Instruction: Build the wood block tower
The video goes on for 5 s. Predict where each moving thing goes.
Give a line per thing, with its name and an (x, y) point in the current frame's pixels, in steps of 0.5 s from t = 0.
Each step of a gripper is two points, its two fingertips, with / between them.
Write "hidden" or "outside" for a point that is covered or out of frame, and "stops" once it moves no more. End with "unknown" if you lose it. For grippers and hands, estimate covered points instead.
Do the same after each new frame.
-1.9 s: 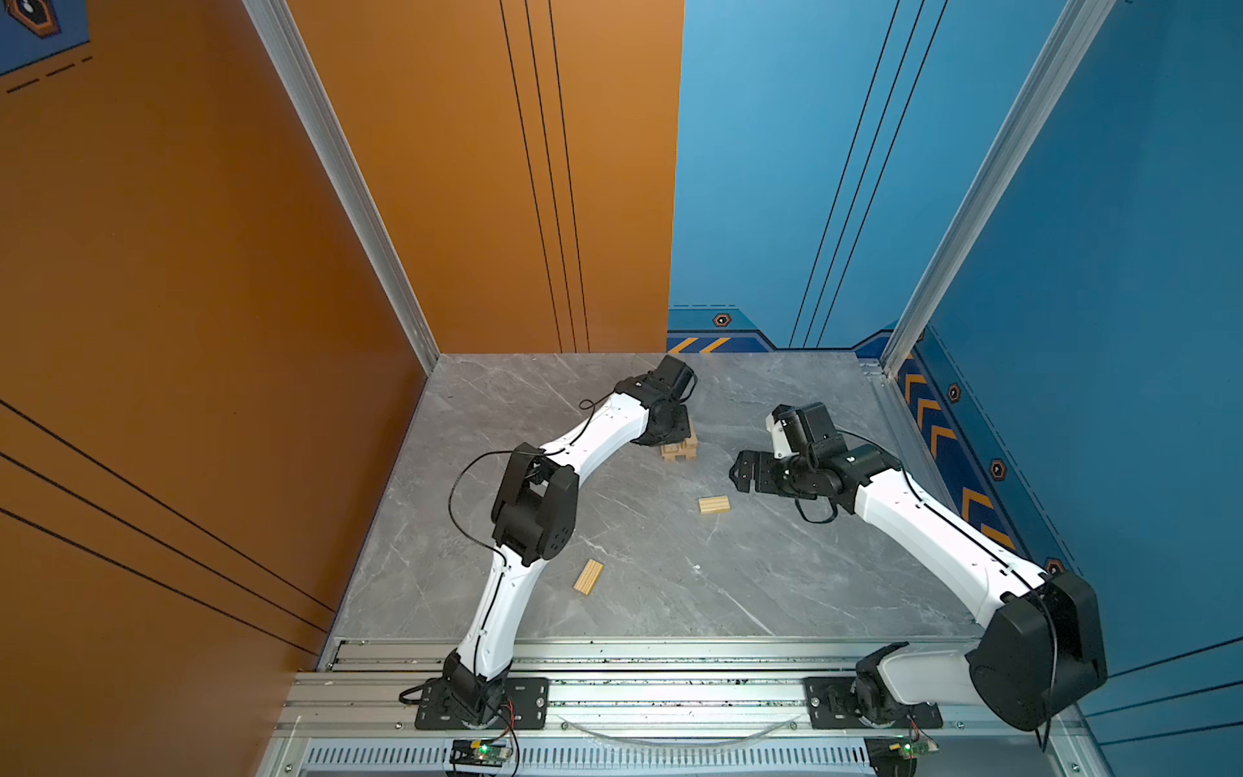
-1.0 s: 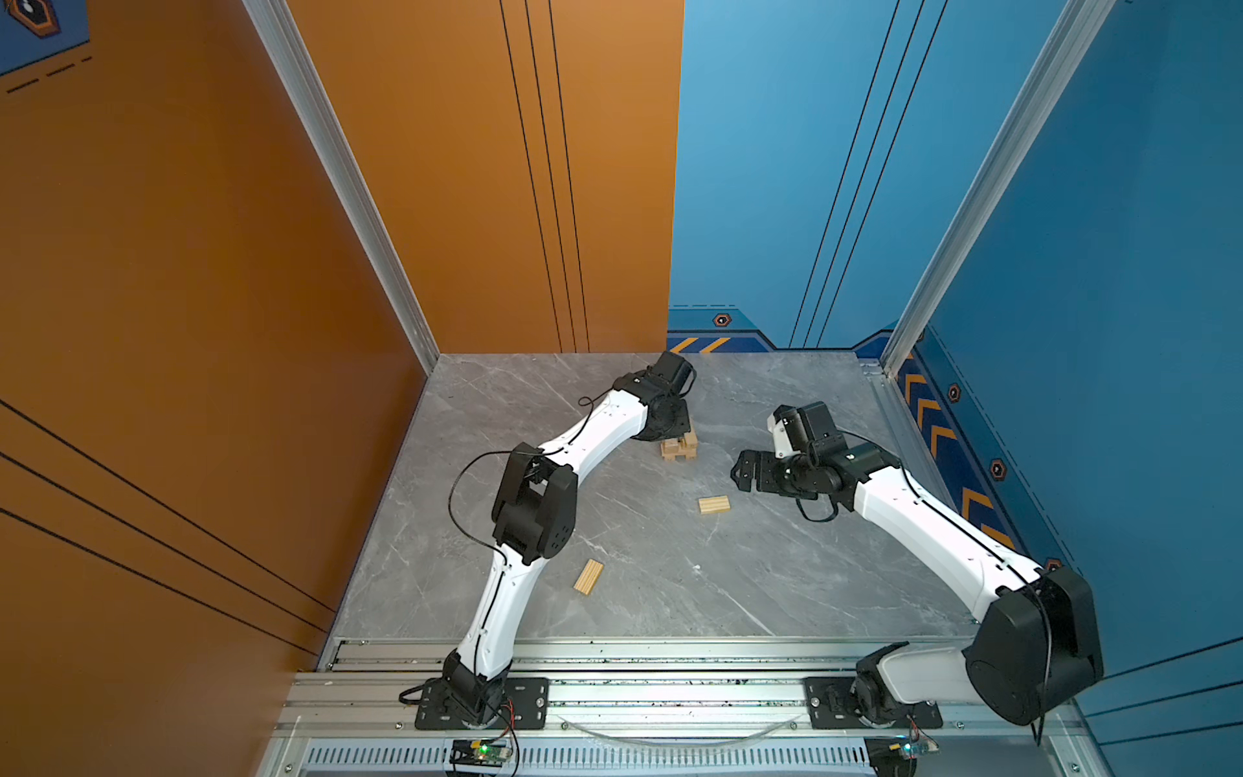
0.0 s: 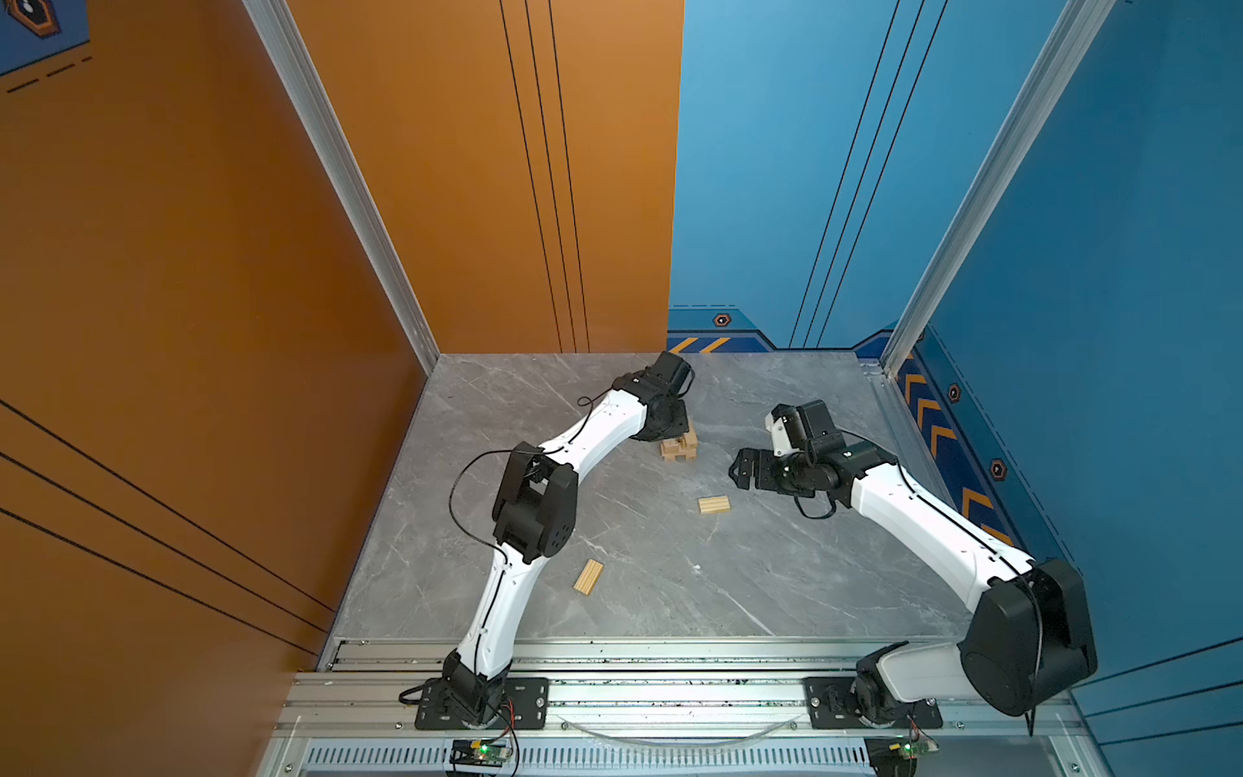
robot's left gripper: (664, 430)/(676, 428) (664, 431)/(677, 429) (663, 432)/(678, 429) (665, 430)/(677, 428) (665, 430)/(678, 428) (663, 429)/(681, 426) (641, 414)/(668, 409) (572, 475)/(607, 470) (557, 483)/(592, 477) stops
robot's right gripper: (730, 473)/(775, 479) (730, 472)/(775, 479) (732, 471)/(777, 478) (734, 470)/(779, 477) (735, 470)/(779, 477) (735, 468)/(779, 476) (725, 475)/(771, 479) (679, 453)/(726, 450) (663, 444)/(709, 439) stops

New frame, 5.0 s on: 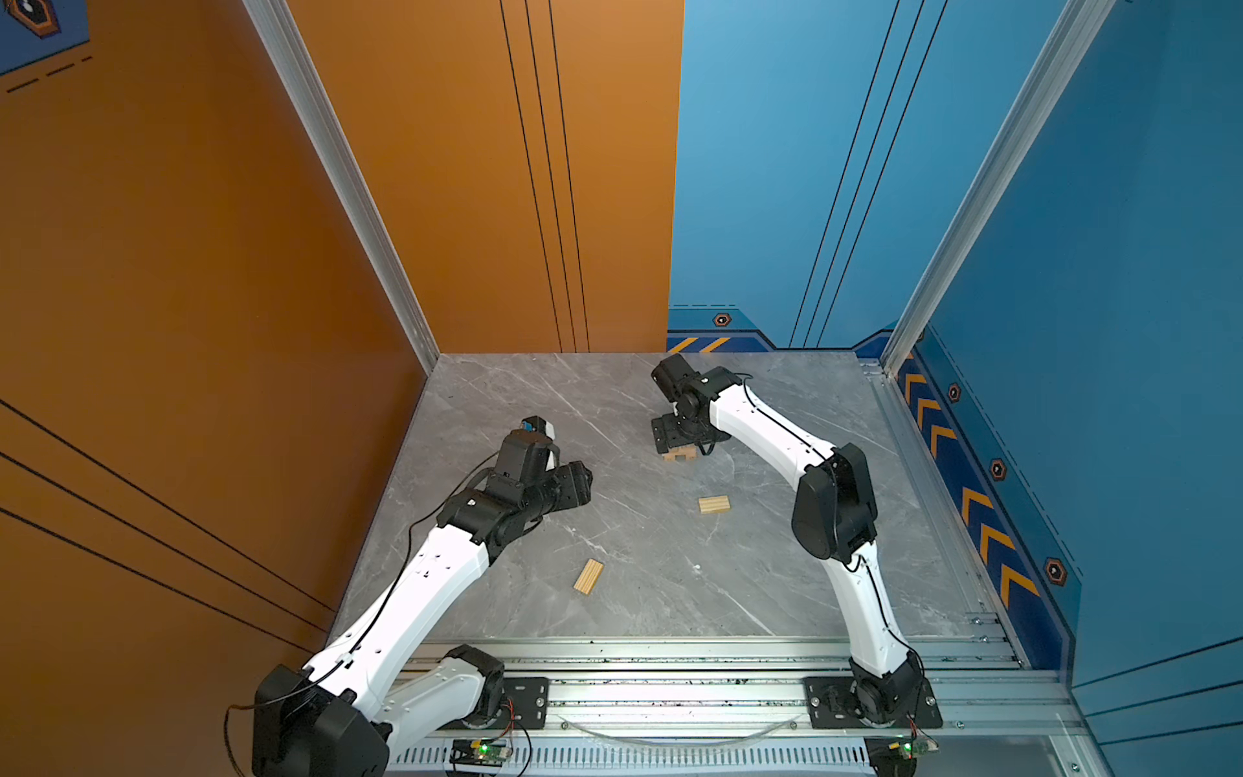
robot's left gripper: (557, 483)/(591, 476) (556, 483)/(590, 475) (557, 483)/(590, 476) (557, 484)/(591, 476) (559, 485)/(594, 477) (564, 495)/(609, 489) (601, 531)/(648, 541) (603, 543)/(651, 558) (607, 527)/(654, 538) (609, 524)/(655, 533) (605, 518)/(651, 526)
robot's right gripper: (665, 445)/(709, 436) (665, 443)/(709, 435) (665, 444)/(709, 435) (667, 443)/(710, 435) (660, 438)/(705, 430) (677, 445)/(725, 437) (712, 499)/(760, 493) (704, 516)/(749, 510) (692, 510)/(735, 505) stops

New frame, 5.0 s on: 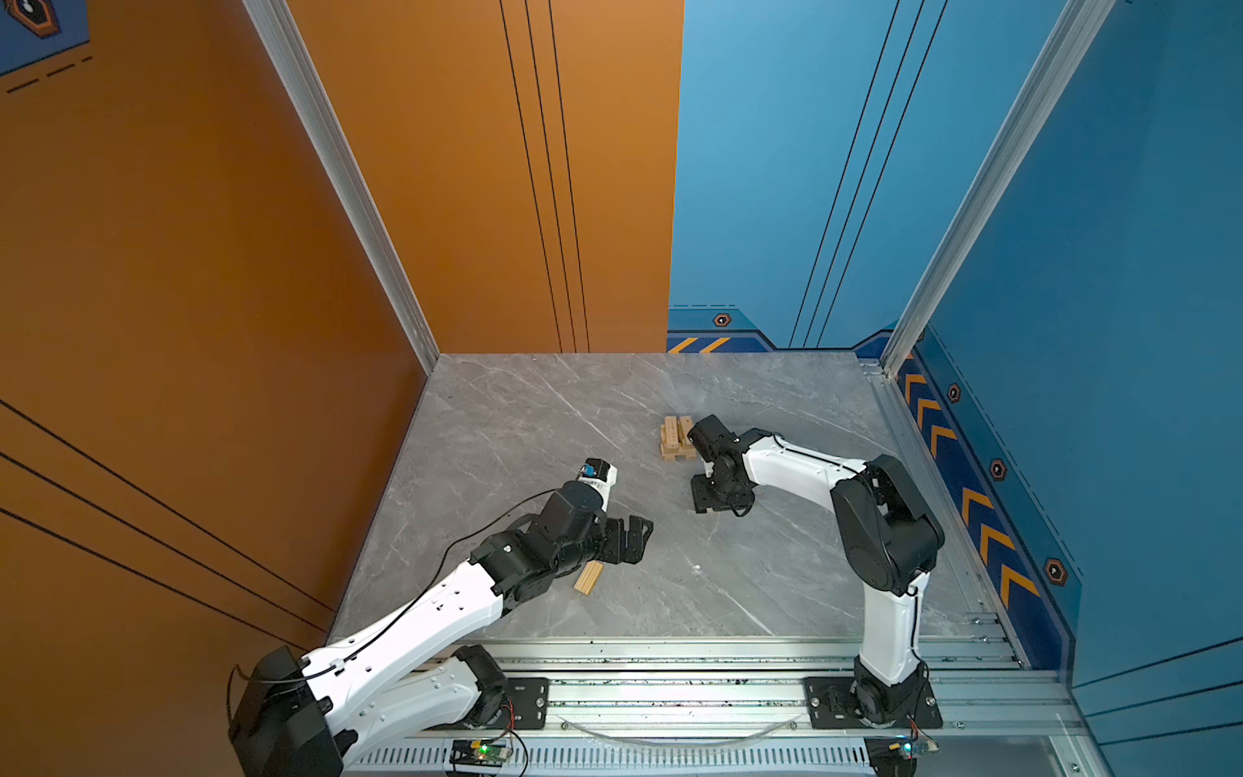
robot's left gripper: (605, 518)/(651, 526) (600, 516)/(647, 524) (591, 511)/(637, 518) (586, 511)/(632, 515) (586, 511)/(631, 514) (584, 510)/(629, 513) (586, 508)/(631, 509) (587, 509)/(632, 511) (585, 505)/(630, 507) (550, 548)/(596, 544) (515, 577)/(560, 557)
robot's right gripper: (698, 508)/(725, 505) (695, 489)/(722, 486) (677, 436)/(705, 433) (670, 428)/(697, 425) (668, 423)/(694, 420) (667, 419)/(693, 417) (667, 424)/(692, 421) (660, 424)/(700, 419) (661, 418)/(704, 412) (662, 458)/(704, 446) (638, 538)/(673, 518)

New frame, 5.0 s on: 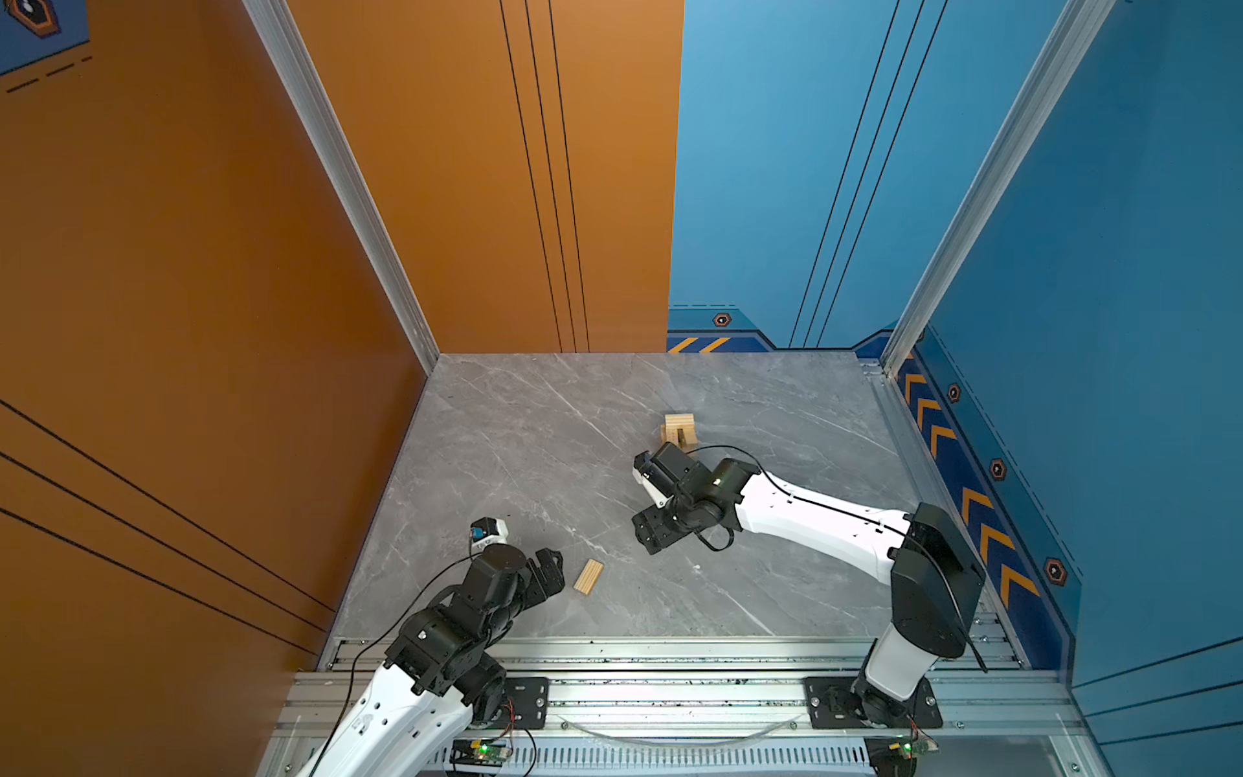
robot's left gripper: (515, 577)/(560, 557) (504, 574)/(547, 548) (522, 554)/(565, 531) (532, 546)/(575, 525) (533, 542)/(576, 522) (533, 541)/(576, 521) (533, 540)/(576, 520) (521, 544)/(564, 525) (511, 568)/(552, 547) (503, 575)/(544, 551) (497, 576)/(539, 549)
robot's right gripper: (638, 538)/(673, 518) (644, 519)/(687, 498) (670, 465)/(711, 456) (665, 454)/(703, 448) (664, 451)/(701, 447) (661, 448)/(697, 445) (660, 451)/(698, 447) (660, 459)/(701, 450) (619, 540)/(658, 514) (596, 584)/(632, 550) (579, 600)/(610, 561)

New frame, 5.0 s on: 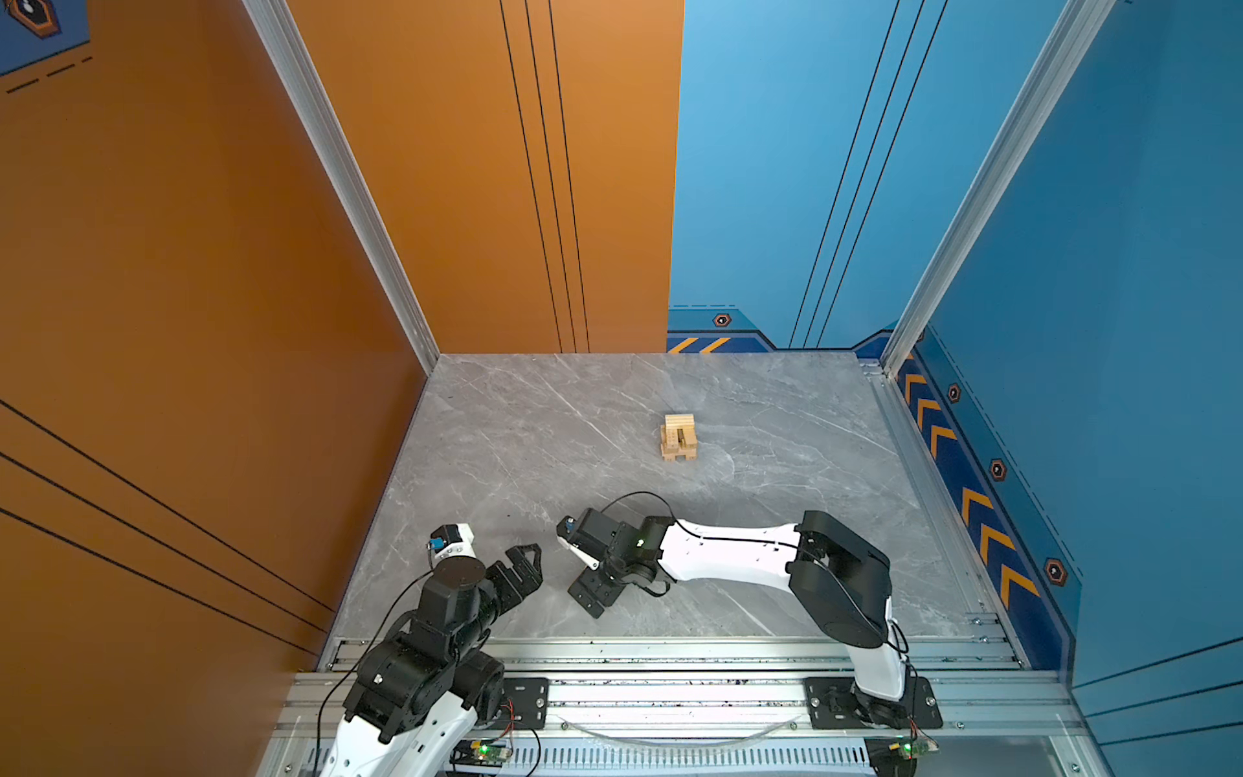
robot's left gripper: (497, 576)/(539, 549) (496, 576)/(538, 548) (497, 575)/(538, 547) (499, 574)/(539, 546) (498, 573)/(538, 545) (498, 562)/(540, 535) (508, 539)/(551, 514) (536, 506)/(582, 488) (558, 485)/(604, 473) (558, 485)/(604, 473) (547, 478)/(592, 465)
robot's right gripper: (579, 600)/(610, 561) (578, 592)/(607, 556) (580, 588)/(603, 559) (584, 585)/(608, 555) (588, 579)/(609, 555) (605, 544)/(629, 526) (627, 492)/(654, 479) (653, 433)/(681, 428) (669, 432)/(696, 429) stops

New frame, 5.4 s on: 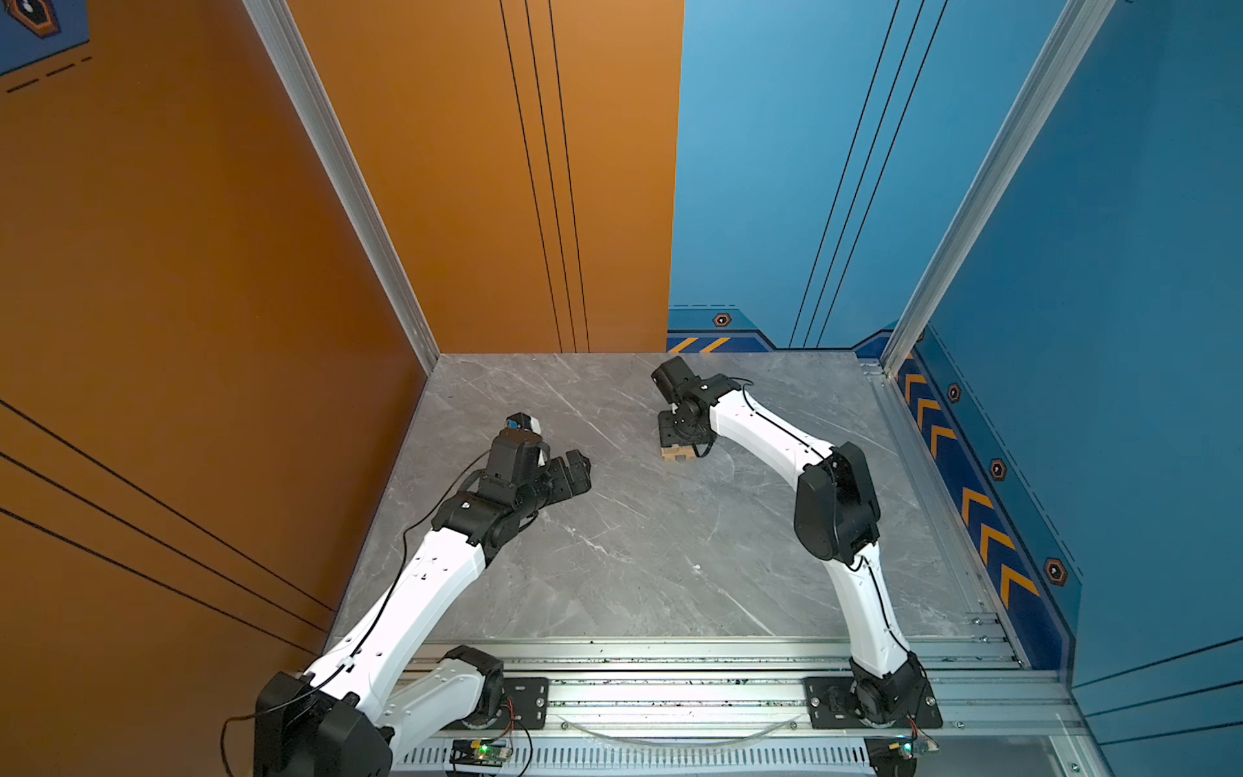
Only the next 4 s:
robot's left gripper: (543, 477)/(588, 463) (542, 477)/(588, 461) (542, 477)/(588, 462) (538, 478)/(584, 464) (522, 469)/(572, 459) (494, 484)/(547, 478) (467, 487)/(518, 482) (477, 478)/(525, 473) (487, 467)/(533, 465)
robot's right gripper: (668, 437)/(695, 435) (668, 435)/(695, 433) (658, 437)/(702, 433) (668, 412)/(716, 408) (729, 442)/(781, 438) (780, 483)/(833, 483) (824, 464)/(877, 477) (837, 474)/(886, 491) (806, 466)/(854, 471)

